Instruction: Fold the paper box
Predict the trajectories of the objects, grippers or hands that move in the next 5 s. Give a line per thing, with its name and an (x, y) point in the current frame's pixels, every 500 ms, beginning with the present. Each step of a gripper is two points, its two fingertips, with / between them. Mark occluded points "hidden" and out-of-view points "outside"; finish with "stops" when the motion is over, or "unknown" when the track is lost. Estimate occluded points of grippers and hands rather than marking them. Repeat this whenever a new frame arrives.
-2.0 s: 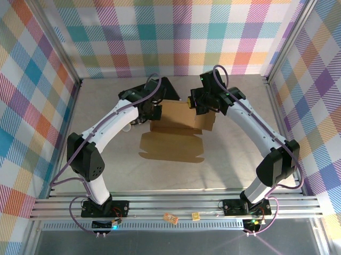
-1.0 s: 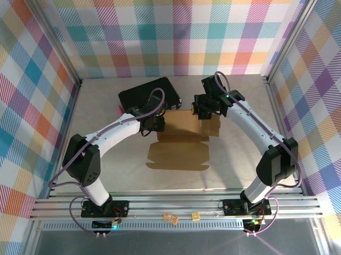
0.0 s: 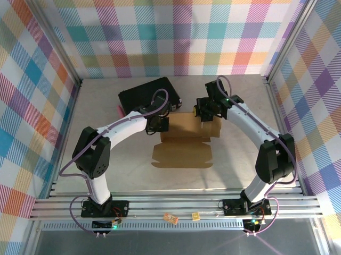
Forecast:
brown cardboard box: (185, 139) (181, 138) (180, 140) (180, 140) (180, 139) (180, 140) (179, 139) (179, 138) stops
robot's left gripper: (161, 127)/(162, 127) (156, 126)/(157, 126) (156, 126)/(157, 127) (156, 127)/(157, 127) (156, 125)/(157, 125) (156, 127)/(158, 127) (151, 132)/(160, 132) (153, 129)/(159, 129) (150, 134)/(156, 134) (155, 133)/(156, 133) (152, 130)/(153, 130)
robot's right gripper: (194, 112)/(194, 113) (200, 98)/(204, 109) (201, 103)/(204, 108) (198, 111)/(201, 117) (196, 112)/(198, 116) (195, 113)/(195, 113) (194, 116)/(194, 116) (194, 118)/(194, 118) (194, 117)/(194, 117) stops

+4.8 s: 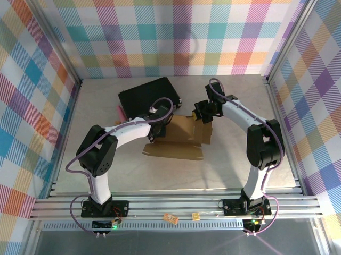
brown cardboard box: (177, 136) (176, 136) (173, 128) (170, 121) (168, 117) (169, 117) (170, 118) (172, 121) (172, 122) (172, 120) (169, 114)
robot's left gripper: (154, 130)/(155, 130) (152, 129)/(153, 129) (150, 129)/(151, 129) (143, 116)/(144, 116) (143, 113)/(144, 113) (140, 112)/(141, 112) (143, 112)/(144, 112) (144, 113)/(145, 113) (143, 114)/(145, 114) stops
robot's right gripper: (194, 116)/(194, 116) (193, 115)/(193, 115) (195, 107)/(199, 118) (214, 119)/(216, 123) (200, 121)/(204, 128) (196, 115)/(199, 122) (195, 113)/(196, 114) (189, 114)/(190, 114) (186, 119)/(186, 119) (185, 120)/(185, 120) (207, 93)/(213, 100)

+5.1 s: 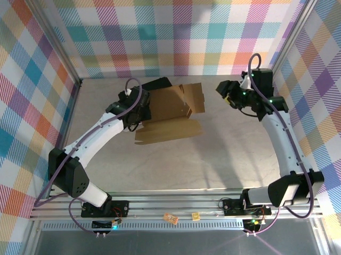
robot's left gripper: (141, 113)/(142, 112) (145, 115)/(146, 115) (148, 115)/(149, 115) (147, 115)/(148, 115) (148, 114)/(149, 114) (147, 115)/(148, 115) (147, 114)/(148, 114) (151, 115)/(152, 114) stops
robot's right gripper: (215, 90)/(221, 96) (206, 103)/(213, 106) (201, 107)/(205, 107) (201, 106)/(201, 106) (191, 106)/(191, 106) (176, 105)/(190, 103) (213, 84)/(217, 88) (210, 98)/(211, 102) (199, 100)/(200, 103) (192, 103)/(195, 106) (188, 105)/(193, 108)

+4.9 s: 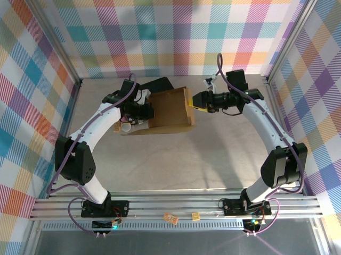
brown cardboard box: (166, 112) (166, 111) (167, 111) (167, 111) (169, 112) (172, 114) (173, 115) (175, 118) (178, 117) stops
robot's right gripper: (189, 105)/(194, 107) (186, 105)/(192, 107) (183, 106)/(190, 108) (184, 106)/(190, 106) (187, 107)/(194, 106) (192, 108)/(197, 108) (194, 109)/(195, 109) (195, 110)/(195, 110) (197, 108)/(200, 108) (193, 109)/(201, 109) (189, 107)/(198, 107)

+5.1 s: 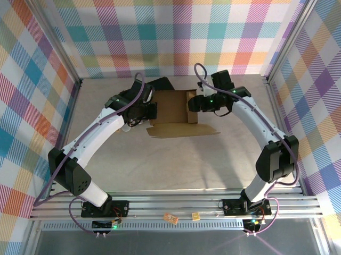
brown cardboard box: (177, 115) (176, 116) (175, 116) (176, 114) (177, 112) (178, 110) (179, 109) (180, 108) stops
robot's left gripper: (152, 112)/(153, 112) (151, 113)/(152, 113) (150, 113)/(151, 113) (152, 112)/(153, 112) (153, 110)/(154, 110) (153, 109)/(154, 109) (152, 105)/(153, 105) (154, 106)/(155, 106) stops
robot's right gripper: (188, 108)/(196, 107) (189, 109)/(193, 108) (192, 107)/(192, 107) (193, 106)/(193, 106) (191, 103)/(194, 102) (195, 100)/(195, 100) (197, 95)/(197, 95) (196, 96)/(197, 96) (193, 95)/(198, 94) (197, 93)/(197, 93) (198, 92)/(199, 92)

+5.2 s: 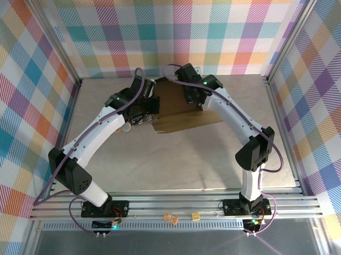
robot's right gripper: (198, 93)/(199, 92) (194, 97)/(200, 96) (198, 100)/(201, 100) (202, 97)/(202, 97) (194, 93)/(207, 92) (196, 87)/(207, 87) (202, 87)/(206, 87) (203, 85)/(204, 85) (192, 83)/(208, 82) (202, 89)/(212, 89) (203, 86)/(206, 86)

